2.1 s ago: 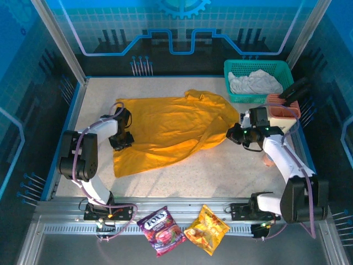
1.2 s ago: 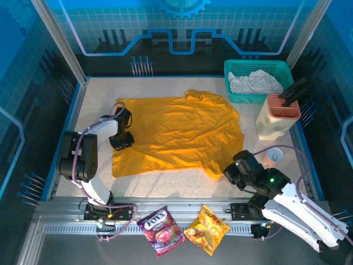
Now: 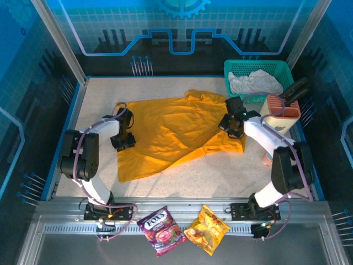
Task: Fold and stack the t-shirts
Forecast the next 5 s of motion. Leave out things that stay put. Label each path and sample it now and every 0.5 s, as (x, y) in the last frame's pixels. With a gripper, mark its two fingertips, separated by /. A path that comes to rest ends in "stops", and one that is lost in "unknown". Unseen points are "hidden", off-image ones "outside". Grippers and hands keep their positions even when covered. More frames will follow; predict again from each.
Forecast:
orange t-shirt: (175, 132) (175, 132) (175, 132) (175, 132) (175, 133) (178, 135) (179, 137) (180, 137) stops
robot's right gripper: (226, 128)/(226, 128) (218, 127)/(225, 131) (214, 138)/(220, 141) (214, 139)/(217, 140) (216, 134)/(216, 134) (220, 169)/(220, 169) (220, 172)/(228, 178) (228, 166)/(229, 167) (228, 167)/(228, 167) (236, 183)/(237, 183) (232, 178)/(232, 178)

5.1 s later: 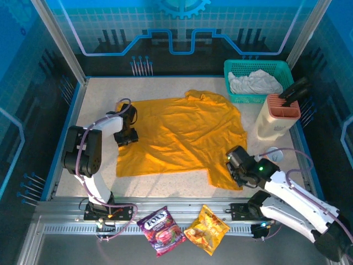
orange t-shirt: (181, 139) (181, 139) (180, 139) (173, 140) (168, 139) (168, 139) (168, 139) (167, 139) (166, 140) stops
robot's left gripper: (124, 144)/(133, 142) (124, 132)/(133, 129) (128, 129)/(134, 128) (119, 127)/(125, 126) (112, 125)/(119, 123) (125, 109)/(136, 107) (143, 127)/(153, 125) (139, 132)/(148, 131) (136, 132)/(148, 131) (140, 127)/(152, 125) (139, 129)/(151, 128)
robot's right gripper: (232, 170)/(232, 170) (225, 125)/(225, 125) (225, 140)/(225, 140) (218, 150)/(218, 150) (206, 141)/(208, 141) (187, 98)/(196, 95) (192, 102)/(197, 99) (201, 117)/(202, 117) (191, 98)/(197, 97) (194, 107)/(198, 106) (199, 116)/(200, 116)

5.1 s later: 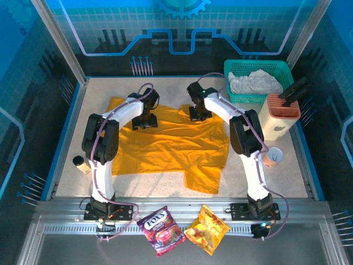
robot's left gripper: (139, 129)/(151, 127) (139, 129)/(151, 128) (139, 129)/(151, 128) (139, 129)/(151, 128) (139, 130)/(151, 128) (138, 134)/(150, 133) (137, 133)/(150, 132) (134, 120)/(149, 119) (98, 100)/(108, 94) (104, 104)/(112, 101) (106, 105)/(114, 104)
robot's right gripper: (198, 120)/(198, 120) (189, 116)/(195, 115) (186, 110)/(189, 109) (186, 116)/(189, 115) (187, 115)/(187, 115) (203, 93)/(203, 93) (205, 97)/(212, 97) (209, 105)/(213, 104) (207, 115)/(211, 115) (205, 122)/(208, 122) (203, 123)/(205, 123)

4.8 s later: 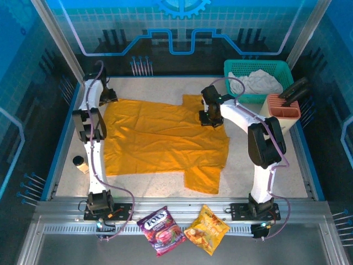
orange t-shirt: (167, 141) (167, 141) (167, 141) (167, 141) (167, 141) (167, 141) (167, 141) (167, 141) (167, 137) (166, 130) (182, 98)
robot's left gripper: (105, 105)/(114, 103) (108, 104)/(115, 103) (114, 107)/(114, 107) (112, 102)/(112, 101) (115, 106)/(115, 106) (115, 106)/(115, 106) (116, 106)/(116, 106) (116, 106)/(116, 106) (117, 106)/(118, 106) (116, 92)/(116, 92) (91, 73)/(92, 73)
robot's right gripper: (204, 124)/(206, 123) (203, 125)/(204, 125) (200, 115)/(203, 115) (195, 104)/(201, 104) (193, 117)/(198, 117) (202, 105)/(211, 104) (208, 103)/(215, 103) (210, 105)/(217, 105) (213, 104)/(213, 104) (216, 92)/(216, 92) (276, 57)/(276, 57)

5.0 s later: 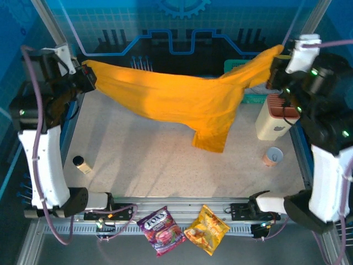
orange t-shirt: (182, 98) (188, 126) (188, 150) (180, 145) (175, 143) (174, 141) (173, 140) (172, 141) (172, 146) stops
robot's left gripper: (92, 73)/(92, 73) (62, 103)/(62, 103) (59, 92)/(60, 92) (106, 84)/(106, 84) (121, 99)/(121, 99) (118, 97)/(118, 97) (111, 101)/(111, 101) (109, 105)/(109, 105) (110, 115)/(111, 115) (107, 129)/(116, 124) (103, 120)/(112, 115)
robot's right gripper: (275, 57)/(275, 57) (348, 94)/(348, 94) (346, 85)/(346, 85) (238, 58)/(238, 58) (206, 87)/(206, 87) (209, 80)/(210, 80) (216, 89)/(216, 89) (222, 98)/(222, 98) (225, 117)/(225, 117) (218, 138)/(218, 138) (211, 134)/(224, 133)

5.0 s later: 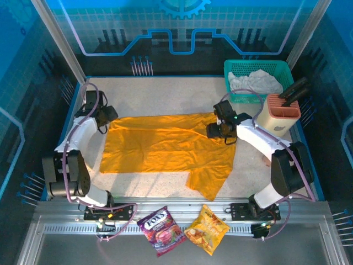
robot's left gripper: (103, 120)/(112, 115) (114, 121)/(118, 119) (115, 121)/(118, 119) (114, 119)/(118, 117) (115, 118)/(119, 117) (115, 119)/(119, 117) (115, 120)/(120, 118) (116, 120)/(123, 118) (116, 119)/(120, 117) stops
robot's right gripper: (211, 133)/(224, 132) (199, 125)/(207, 124) (199, 126)/(203, 125) (200, 128)/(200, 128) (194, 142)/(194, 142) (195, 143)/(195, 143) (192, 145)/(193, 145) (191, 138)/(198, 139) (211, 142)/(211, 142) (211, 132)/(211, 133) (207, 121)/(207, 121)

